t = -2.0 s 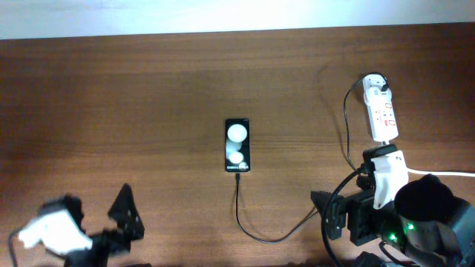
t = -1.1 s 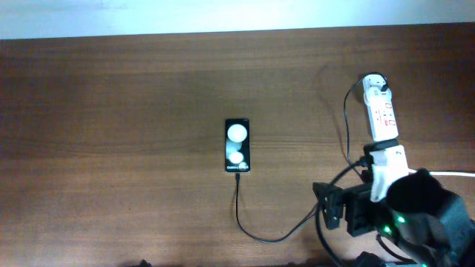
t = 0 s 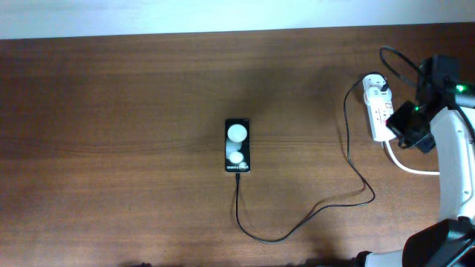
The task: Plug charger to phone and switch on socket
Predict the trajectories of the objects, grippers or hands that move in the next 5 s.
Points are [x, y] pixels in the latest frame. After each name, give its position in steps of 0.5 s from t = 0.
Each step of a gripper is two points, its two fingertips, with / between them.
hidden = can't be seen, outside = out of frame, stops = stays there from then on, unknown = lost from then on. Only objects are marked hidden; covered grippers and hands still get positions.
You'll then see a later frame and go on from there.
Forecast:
robot's right gripper: [404, 135]/[404, 135] [422, 94]/[422, 94] [397, 103]/[397, 103] [389, 102]/[389, 102] [388, 103]/[388, 103] [387, 103]/[387, 104] [385, 105]/[386, 105] [388, 119]/[388, 119] [444, 70]/[444, 70] [448, 101]/[451, 100] outside

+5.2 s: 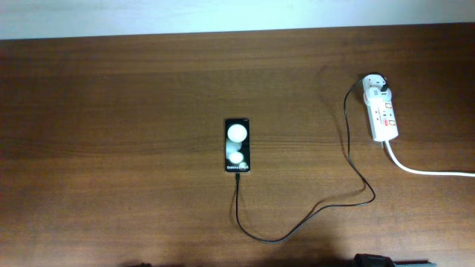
robot's left gripper: outside/[145, 264] outside/[145, 265] outside/[145, 265] outside/[145, 265] outside/[145, 265] outside/[145, 265] outside/[145, 265] outside/[145, 265] outside/[145, 265] outside [75, 238]/[124, 228]
robot's right gripper: outside outside outside outside outside [415, 188]/[472, 192] [362, 149]/[406, 147] [352, 151]/[392, 150] [342, 160]/[378, 162] stops

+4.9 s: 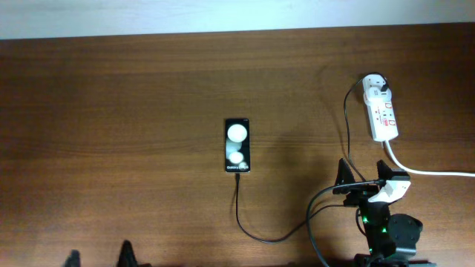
robot's left gripper: [82, 255]/[130, 243] [97, 169]/[138, 162] [115, 171]/[154, 167] stops

